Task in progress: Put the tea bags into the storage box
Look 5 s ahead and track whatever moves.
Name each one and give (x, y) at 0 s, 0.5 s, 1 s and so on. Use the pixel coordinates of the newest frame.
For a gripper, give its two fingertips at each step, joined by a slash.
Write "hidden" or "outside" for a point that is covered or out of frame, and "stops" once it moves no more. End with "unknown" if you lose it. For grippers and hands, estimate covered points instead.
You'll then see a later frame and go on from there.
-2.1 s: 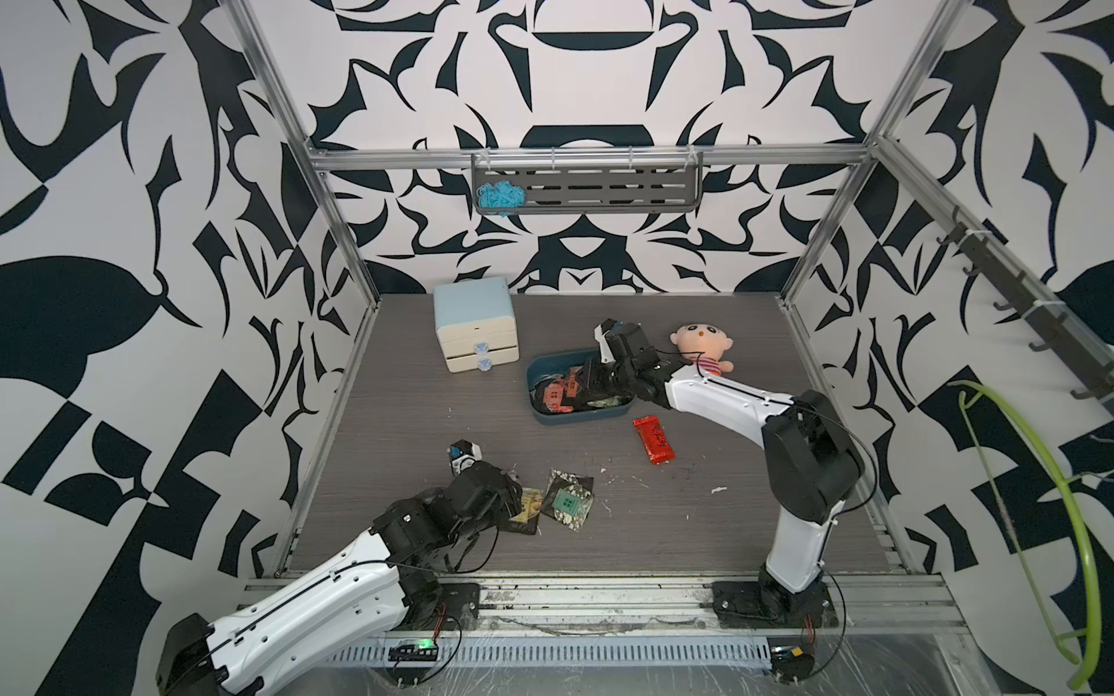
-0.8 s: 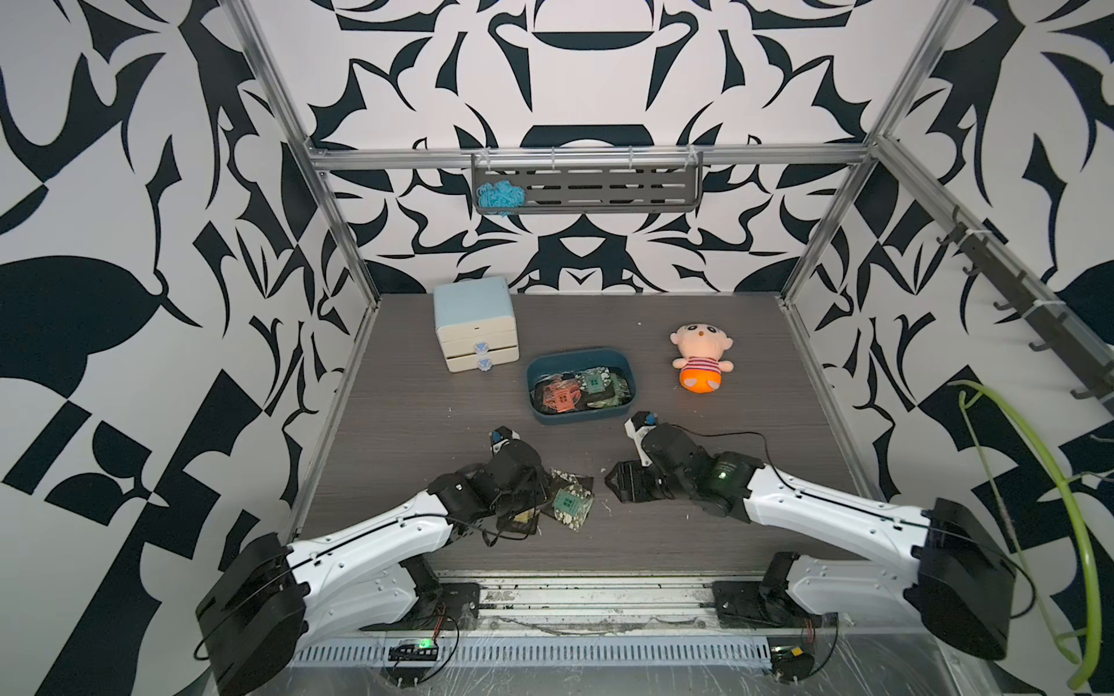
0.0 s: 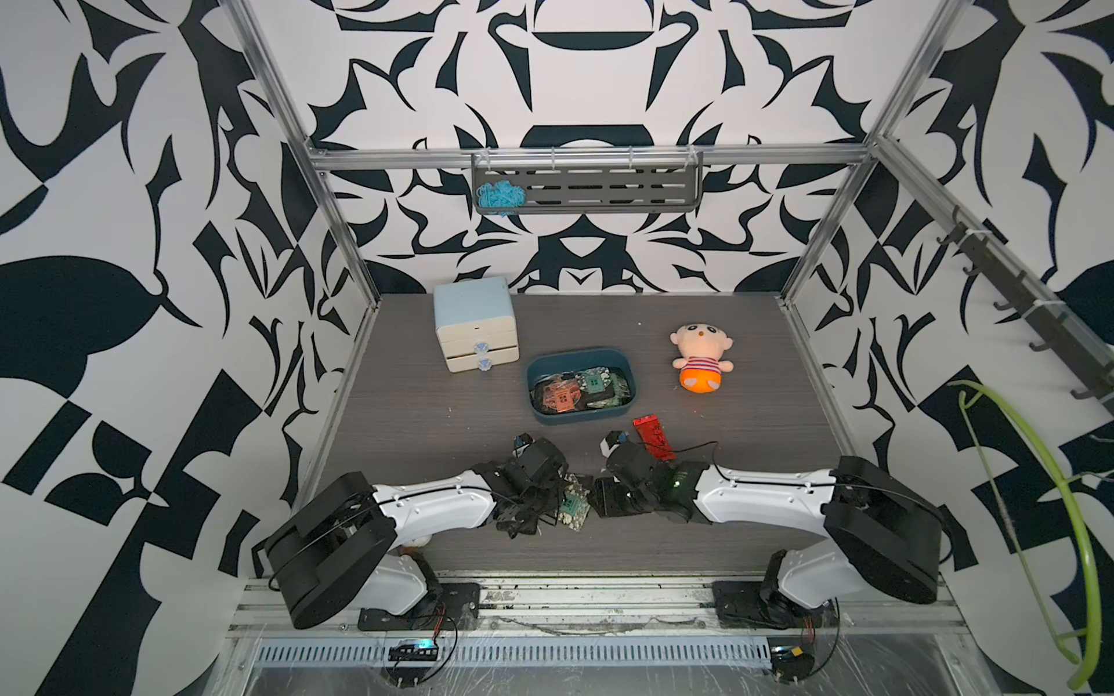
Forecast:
black tea bag with green label: (569, 501) (571, 501) (573, 501) (573, 499) (571, 497) (570, 495) (569, 494) (569, 493) (574, 489) (603, 453) (600, 397)
robot's left gripper: (556, 495)/(560, 493) (559, 494)/(562, 493) (559, 494)/(562, 493) (558, 494)/(560, 493) (554, 496)/(556, 494) (553, 496)/(556, 495) (553, 496)/(556, 495) (552, 496)/(555, 495) (545, 484)/(553, 481) (515, 482)/(535, 470) (502, 488)/(521, 475)
robot's right gripper: (589, 499)/(604, 498) (586, 504)/(591, 504) (582, 502)/(595, 501) (586, 502)/(599, 502) (582, 501)/(595, 501) (580, 492)/(587, 492) (577, 494)/(584, 494) (575, 495)/(575, 495) (585, 488)/(585, 488) (608, 460)/(608, 460) (613, 385)/(613, 385)

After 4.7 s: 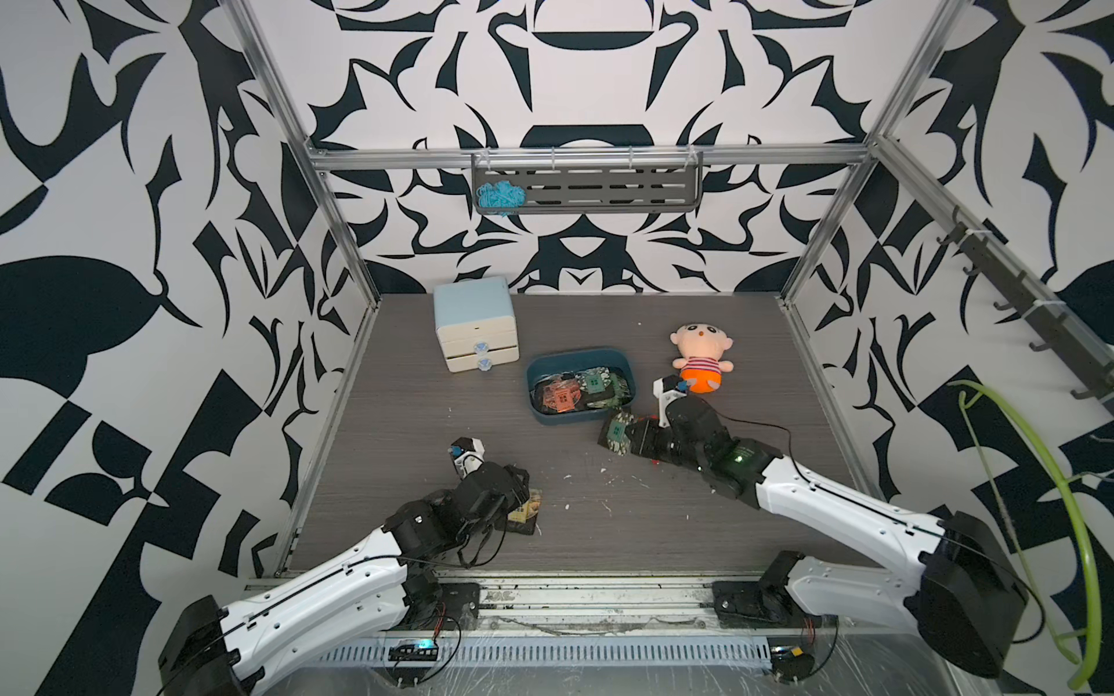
black tea bag with green label: (618, 432) (588, 374) (574, 384) (560, 393) stops
robot's left gripper: (507, 486)/(526, 473) (499, 489)/(519, 476) (492, 492)/(512, 479) (493, 495)/(512, 483) (495, 498)/(513, 486) (495, 509)/(513, 497) (498, 523)/(512, 514) (508, 516)/(519, 509) (522, 507)/(531, 501) stops
robot's right gripper: (626, 430)/(626, 430) (592, 373)/(592, 373) (586, 383)/(598, 387) (621, 377)/(636, 377) (597, 461)/(610, 456) (575, 492)/(585, 484) (573, 487)/(583, 478) (571, 487)/(582, 478) (569, 491)/(583, 481) (562, 491)/(575, 484) (560, 491)/(573, 484)

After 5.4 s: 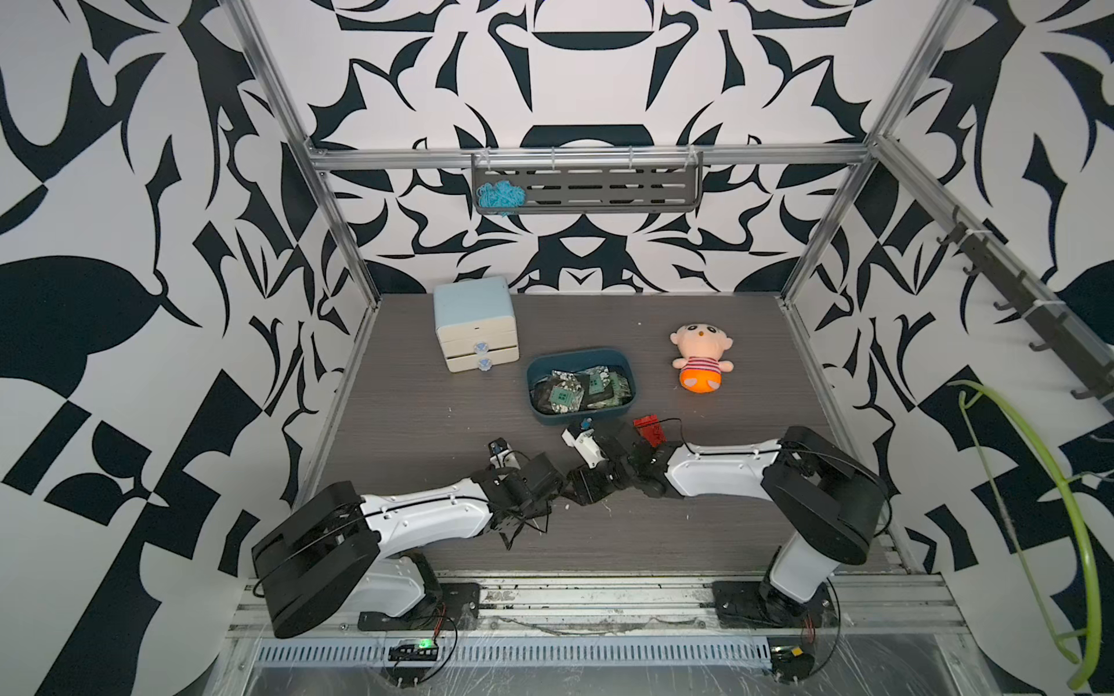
black tea bag with yellow label: hidden hidden hidden hidden hidden (594, 413) (578, 383) (577, 387) stops
robot's left gripper: (528, 493)/(533, 491) (544, 484)/(548, 481) (549, 482)/(553, 480) (552, 480)/(555, 478) (536, 464)/(559, 452) (484, 491)/(507, 475) (479, 499)/(500, 483) (476, 503)/(497, 489) (480, 494)/(499, 480) (486, 491)/(501, 481) (496, 487)/(511, 478)
robot's right gripper: (560, 491)/(573, 485) (557, 490)/(570, 485) (557, 483)/(566, 481) (561, 481)/(561, 481) (584, 466)/(584, 466) (622, 386)/(622, 386) (589, 387)/(589, 387) (603, 384)/(616, 382) (635, 432)/(646, 429) stops

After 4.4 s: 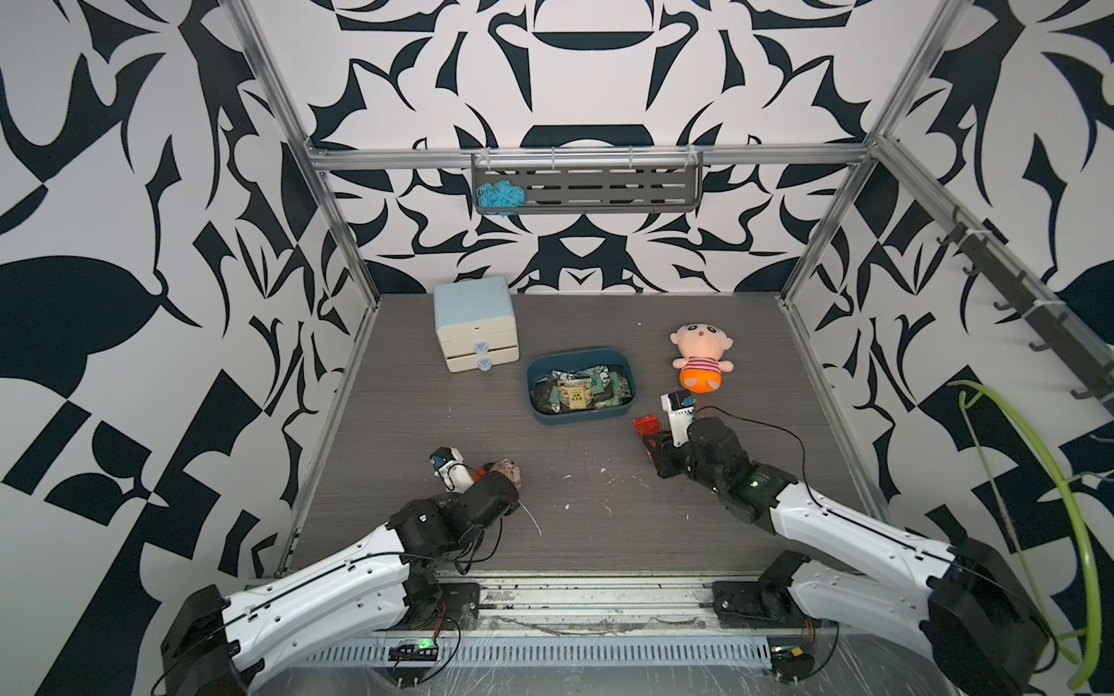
black tea bag with peach label: (501, 477) hidden hidden hidden hidden (552, 478) (553, 477) (555, 474) (557, 472) stops
robot's left gripper: (483, 492)/(500, 480) (494, 488)/(509, 479) (501, 482)/(515, 475) (502, 479)/(512, 474) (543, 478)/(551, 474) (538, 466)/(545, 462) (529, 486)/(534, 484) (541, 484)/(543, 482) stops
robot's right gripper: (643, 438)/(653, 435) (639, 439)/(649, 437) (638, 439)/(648, 437) (635, 443)/(645, 440) (616, 452)/(625, 449) (585, 472)/(594, 467) (572, 483)/(581, 477) (570, 486)/(581, 479) (567, 484)/(578, 478) (563, 482)/(567, 481) (565, 481)/(565, 481)

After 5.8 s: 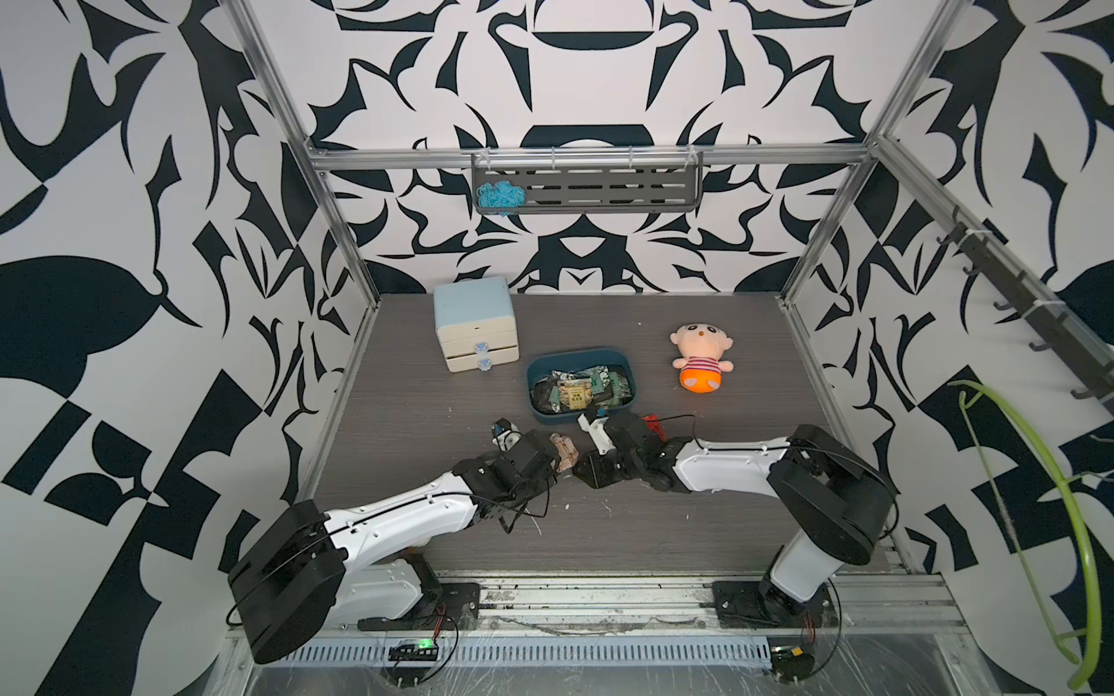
black tea bag with peach label: (562, 454) (559, 467) (563, 472) (564, 471) (566, 470) (567, 461) (589, 426) (598, 393) (584, 387) (579, 393) (578, 395)
robot's left gripper: (542, 472)/(543, 471) (540, 485)/(542, 484) (545, 488)/(546, 487) (547, 487)/(548, 486) (547, 487)/(548, 486) (541, 483)/(557, 476) (515, 479)/(543, 465) (498, 483)/(524, 467) (492, 489)/(516, 474) (482, 495)/(508, 480) (467, 489)/(500, 473)
robot's right gripper: (574, 470)/(581, 468) (575, 466)/(588, 464) (579, 462)/(591, 462) (578, 458)/(591, 458) (565, 474)/(574, 474) (571, 468)/(571, 468) (590, 454)/(590, 454) (603, 386)/(603, 386) (581, 390)/(581, 390) (583, 390)/(599, 392) (630, 412)/(648, 411)

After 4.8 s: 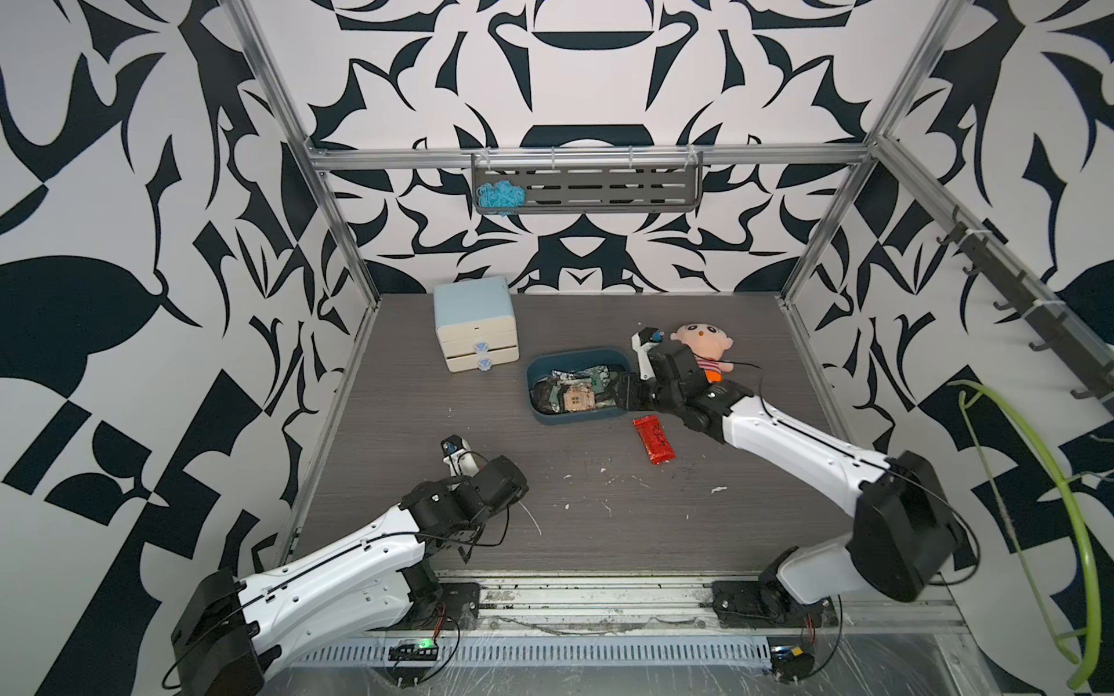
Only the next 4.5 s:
robot's left gripper: (476, 493)/(504, 478) (460, 492)/(492, 473) (458, 499)/(488, 481) (475, 500)/(497, 486) (506, 493)/(526, 480) (452, 481)/(480, 464) (450, 479)/(475, 462) (474, 471)/(492, 457) (488, 460)/(489, 459) (482, 462)/(482, 461)
robot's right gripper: (609, 387)/(628, 387) (644, 441)/(661, 439) (645, 439)/(661, 437) (643, 441)/(658, 439) (641, 443)/(655, 441) (638, 445)/(653, 443) stops

